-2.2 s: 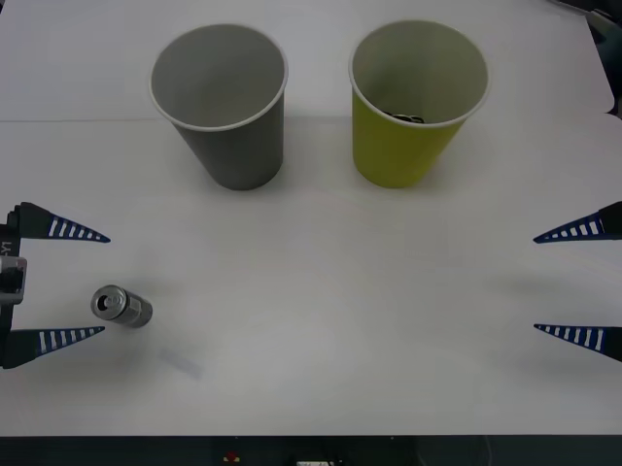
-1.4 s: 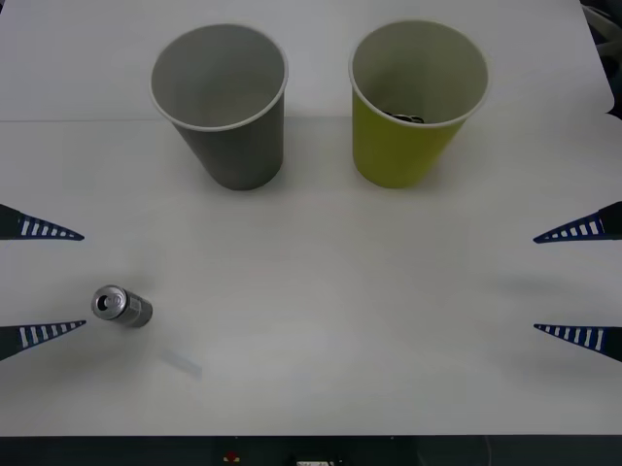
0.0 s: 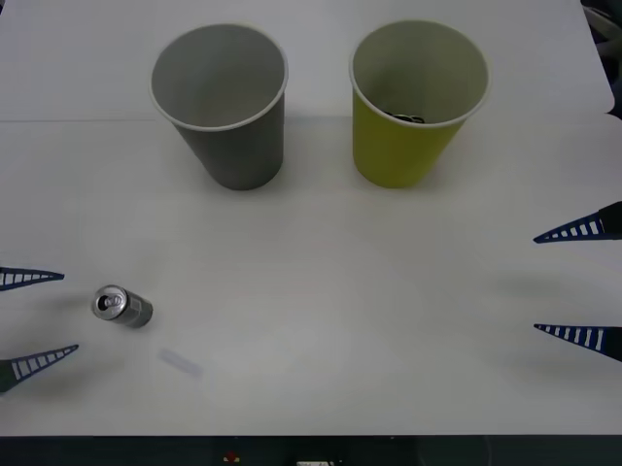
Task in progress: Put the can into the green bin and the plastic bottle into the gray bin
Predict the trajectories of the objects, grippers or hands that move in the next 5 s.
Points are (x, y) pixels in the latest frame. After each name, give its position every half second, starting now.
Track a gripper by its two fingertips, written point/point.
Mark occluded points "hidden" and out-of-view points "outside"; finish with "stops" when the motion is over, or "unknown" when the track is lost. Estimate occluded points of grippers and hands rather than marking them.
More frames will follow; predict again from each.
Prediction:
black and silver soda can: (122, 307) (122, 307) (122, 307) (122, 307) (124, 305) (125, 298) (124, 284) (125, 261) (126, 237) (148, 198) (184, 147)
robot's left gripper: (74, 347)/(60, 282) (101, 346)/(81, 290) (126, 337)/(99, 288) (158, 326)/(129, 282) (148, 309)/(138, 294) (146, 300)/(144, 297) (145, 289)/(143, 285) (141, 267)/(140, 264) (143, 248)/(143, 245) (163, 219)/(162, 216) (206, 157)/(205, 155)

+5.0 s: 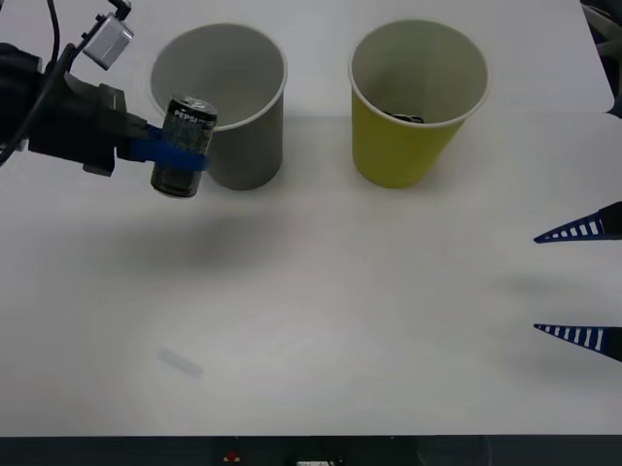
black and silver soda can: (184, 147) (281, 64) (395, 40) (444, 35) (444, 38) (434, 82) (425, 119) stops
robot's left gripper: (206, 157)/(205, 155) (295, 75)/(292, 73) (403, 43)/(400, 40) (442, 38)/(438, 35) (445, 40)/(436, 33) (451, 65)/(405, 23) (416, 67)/(373, 21) (340, 77)/(309, 20) (273, 134)/(247, 68) (207, 208)/(191, 132) (159, 275)/(152, 194)

